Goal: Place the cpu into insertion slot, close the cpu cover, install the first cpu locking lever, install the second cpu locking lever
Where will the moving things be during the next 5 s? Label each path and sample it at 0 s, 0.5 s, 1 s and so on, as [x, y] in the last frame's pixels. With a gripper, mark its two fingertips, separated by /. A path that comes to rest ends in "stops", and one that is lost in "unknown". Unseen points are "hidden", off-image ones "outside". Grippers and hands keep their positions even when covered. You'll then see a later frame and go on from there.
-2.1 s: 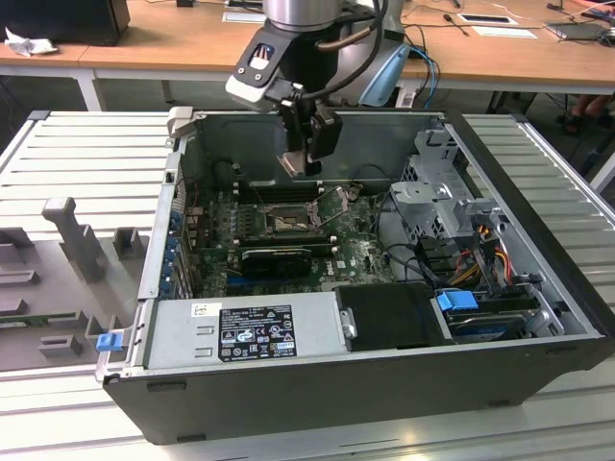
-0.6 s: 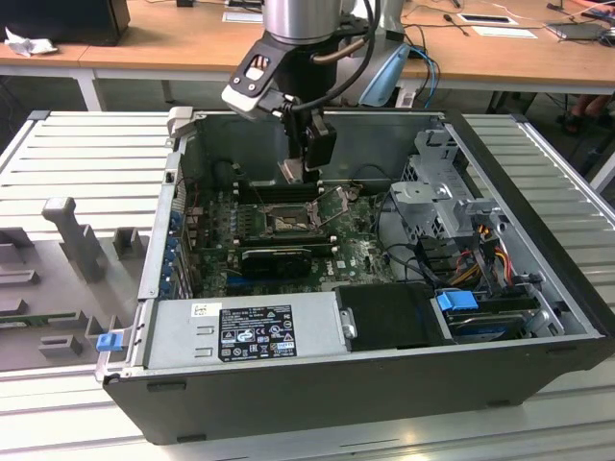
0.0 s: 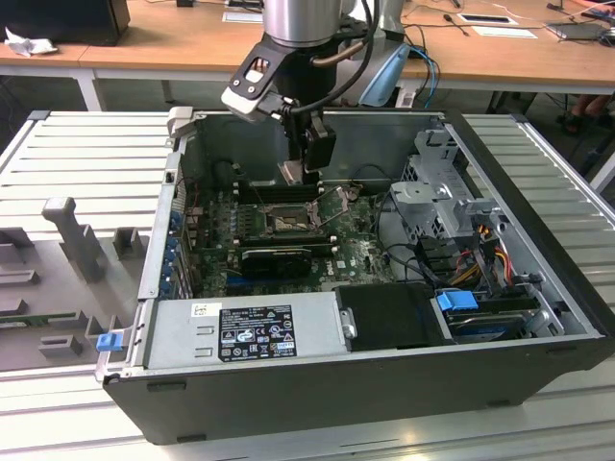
silver square CPU: [296, 172] [296, 174] [296, 177] [297, 181] [297, 183] [297, 184] [297, 186] [297, 189] [297, 192] [297, 198] [296, 202]
gripper: [309, 184]/[298, 164] [308, 186]/[298, 166] [308, 189]/[299, 169] [307, 194]/[300, 173] [306, 196]/[300, 175] [306, 198]/[300, 177] [306, 199]/[300, 178] [305, 201]/[300, 180] [305, 204]/[300, 183] [304, 211]/[300, 190] [303, 216]/[299, 195]

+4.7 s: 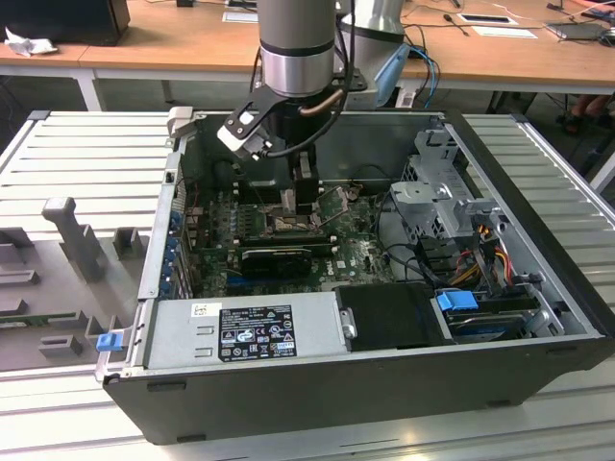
silver square CPU: [297, 201] [296, 203] [295, 204] [293, 206] [292, 208] [292, 210] [291, 212] stops
gripper: [303, 214]/[300, 193] [302, 216]/[298, 196] [299, 218]/[296, 198] [298, 219]/[294, 199] [296, 220]/[293, 200] [294, 221]/[292, 201] [293, 225]/[291, 205] stops

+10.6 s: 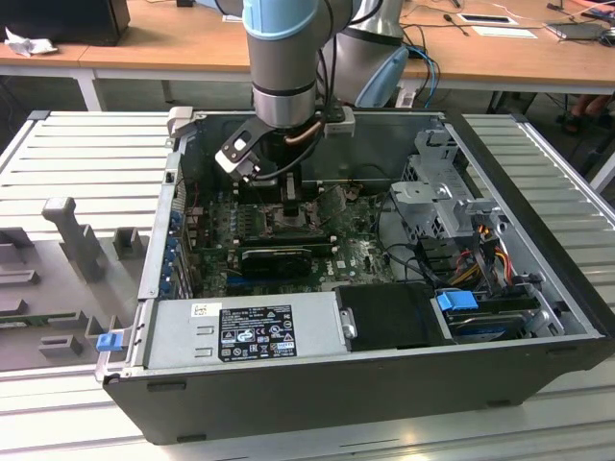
gripper: [292, 216]/[291, 216] [292, 215]/[292, 215] [295, 215]/[295, 214] [303, 214]/[303, 214] [300, 208]/[300, 208] [300, 204]/[300, 204] [300, 198]/[300, 198] [301, 193]/[301, 193] [311, 193]/[311, 193] [320, 193]/[320, 193] [324, 194]/[324, 194]

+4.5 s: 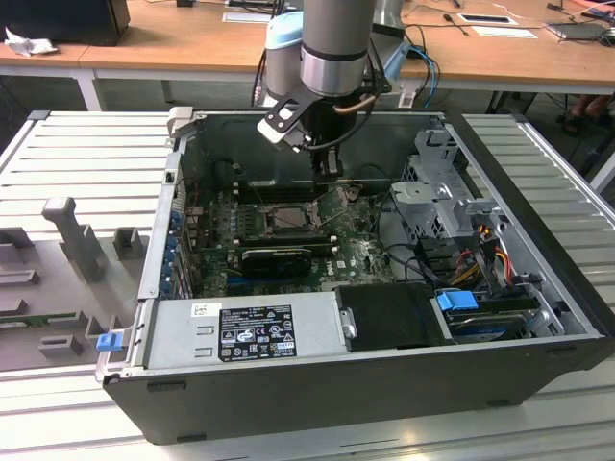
gripper: [320, 193]/[320, 193] [324, 194]/[324, 194] [326, 197]/[326, 196] [330, 198]/[330, 197] [337, 197]/[337, 197] [341, 197]/[341, 197] [348, 197]/[348, 197] [355, 197]/[355, 197] [359, 197]/[358, 197] [357, 202]/[357, 201] [355, 201]/[354, 201]

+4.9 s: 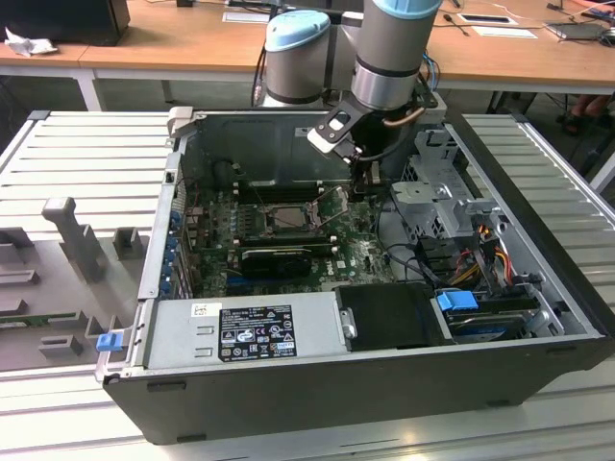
metal CPU socket cover: [330, 206] [328, 204] [327, 203] [325, 203] [323, 202] [321, 202] [316, 202] [309, 204] [295, 213] [290, 217] [290, 217]
gripper: [355, 201]/[355, 201] [351, 200]/[351, 200] [349, 200]/[349, 200] [345, 200]/[345, 200] [343, 200]/[343, 200] [340, 200]/[340, 200] [331, 201]/[331, 201] [321, 201]/[321, 201] [317, 204]/[317, 204] [313, 208]/[313, 208] [305, 210]/[305, 209]

